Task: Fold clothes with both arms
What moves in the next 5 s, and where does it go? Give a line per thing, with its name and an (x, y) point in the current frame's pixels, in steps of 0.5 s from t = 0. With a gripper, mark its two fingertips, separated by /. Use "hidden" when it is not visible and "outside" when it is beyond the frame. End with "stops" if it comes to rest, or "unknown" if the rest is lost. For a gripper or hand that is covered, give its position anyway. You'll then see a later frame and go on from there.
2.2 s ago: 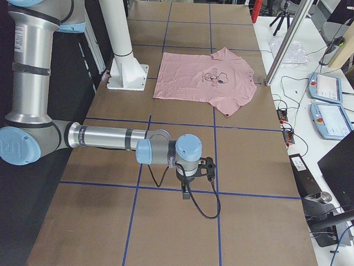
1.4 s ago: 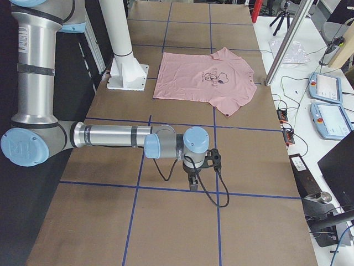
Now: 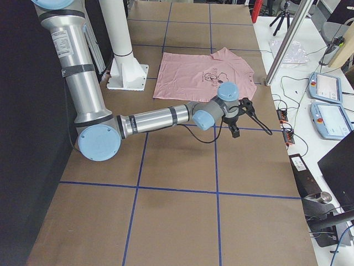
robot's left gripper: outside/(215, 1) (220, 3)/(213, 6) (220, 3)/(213, 7) (220, 3)/(213, 7) (219, 3)/(212, 7) (219, 3)/(212, 7) (219, 3)/(212, 7) (219, 3)/(212, 7) (219, 3)/(212, 7) (219, 5)/(212, 9) (220, 12)/(216, 16)
robot's right gripper: (227, 122)/(234, 136) (228, 104)/(231, 116) (231, 108)/(232, 115) (228, 110)/(229, 117) (227, 111)/(228, 118) (228, 114)/(228, 116) (230, 107)/(230, 107) (232, 88)/(232, 88) (229, 84)/(229, 86) (230, 76)/(230, 83) (236, 83)/(240, 94)

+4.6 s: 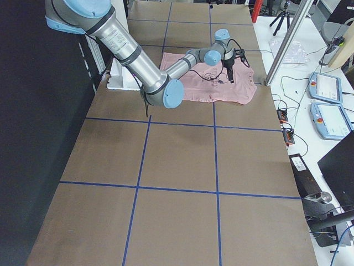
robot's left gripper: (218, 7)/(212, 10) (221, 17)/(218, 20) (224, 36)/(223, 40) (226, 45)/(226, 49) (225, 47)/(226, 50) (224, 49)/(225, 51) (224, 50)/(224, 50) (226, 49)/(226, 49) (226, 54)/(226, 54) (226, 60)/(226, 61) (223, 55)/(223, 59)
robot's right gripper: (231, 74)/(232, 83) (238, 89)/(242, 101) (236, 102)/(242, 115) (236, 103)/(242, 116) (236, 103)/(242, 116) (236, 103)/(242, 117) (236, 104)/(242, 117) (236, 104)/(242, 117) (236, 103)/(242, 116) (236, 103)/(242, 116) (235, 97)/(239, 110)

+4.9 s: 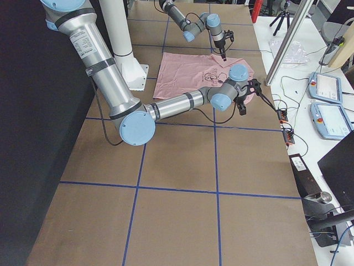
robot's left gripper: (224, 56)/(225, 61) (213, 46)/(212, 51) (197, 45)/(195, 49) (180, 48)/(179, 52) (173, 50)/(172, 53) (169, 52)/(168, 55) (167, 53)/(166, 56) stops
robot's right gripper: (236, 99)/(241, 112) (217, 86)/(219, 100) (184, 76)/(183, 88) (166, 74)/(163, 85) (163, 77)/(160, 88) (163, 77)/(160, 88) (163, 77)/(160, 88) (163, 77)/(160, 88) (162, 77)/(160, 88) (161, 85)/(158, 94) (160, 92)/(157, 99)

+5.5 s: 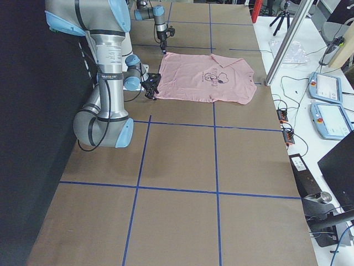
pink t-shirt: (205, 79) (205, 79) (205, 78) (200, 75) (199, 74) (204, 76) (208, 79) (211, 79) stops
robot's left gripper: (166, 55)/(166, 56) (166, 55)/(166, 55) (166, 55)/(165, 55) (162, 44)/(162, 44) (165, 27)/(165, 27) (184, 33)/(184, 33) (204, 35)/(204, 35) (218, 42)/(218, 42) (229, 48)/(229, 49) (232, 42)/(231, 49) (225, 40)/(223, 47)
robot's right gripper: (158, 94)/(156, 100) (157, 95)/(155, 98) (156, 95)/(156, 95) (155, 79)/(155, 80) (156, 63)/(156, 64) (177, 65)/(177, 65) (207, 76)/(207, 76) (222, 82)/(222, 83) (237, 92)/(236, 95) (240, 91)/(240, 100) (236, 90)/(237, 100)

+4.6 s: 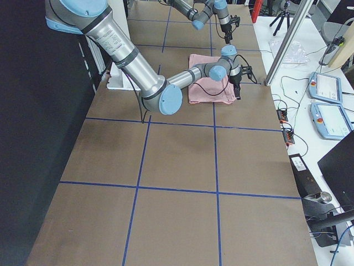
pink t-shirt: (213, 80) (213, 80) (213, 80) (213, 80) (213, 80) (212, 76) (211, 71) (215, 68) (220, 65) (223, 64) (223, 64)
robot's left gripper: (231, 41)/(230, 48) (221, 41)/(219, 47) (204, 47)/(202, 52) (193, 55)/(192, 58) (192, 57)/(192, 59) (192, 54)/(192, 55) (205, 45)/(205, 45) (229, 44)/(229, 44) (239, 40)/(238, 43) (238, 34)/(235, 41) (237, 34)/(234, 40)
robot's right gripper: (239, 90)/(239, 100) (236, 90)/(236, 100) (235, 90)/(236, 100) (235, 90)/(236, 100) (235, 91)/(236, 101) (235, 91)/(235, 101) (234, 92)/(234, 101) (232, 90)/(233, 100) (231, 87)/(231, 97) (222, 77)/(221, 85) (214, 76)/(212, 82)

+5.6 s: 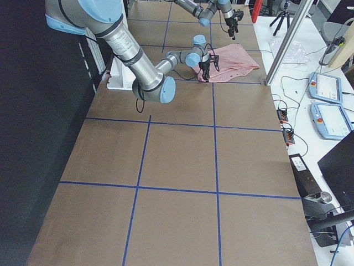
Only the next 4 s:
pink t-shirt: (223, 64) (223, 64) (222, 64) (216, 68) (208, 73) (203, 76) stops
robot's left gripper: (237, 34)/(234, 41) (237, 34)/(234, 41) (237, 34)/(234, 41) (235, 36)/(233, 43) (229, 44)/(227, 49) (208, 50)/(206, 53) (181, 51)/(180, 54) (171, 58)/(171, 61) (165, 62)/(165, 65)
robot's right gripper: (208, 78)/(207, 82) (207, 81)/(207, 82) (206, 80)/(206, 80) (197, 82)/(197, 82) (180, 83)/(180, 83) (173, 82)/(173, 82) stops

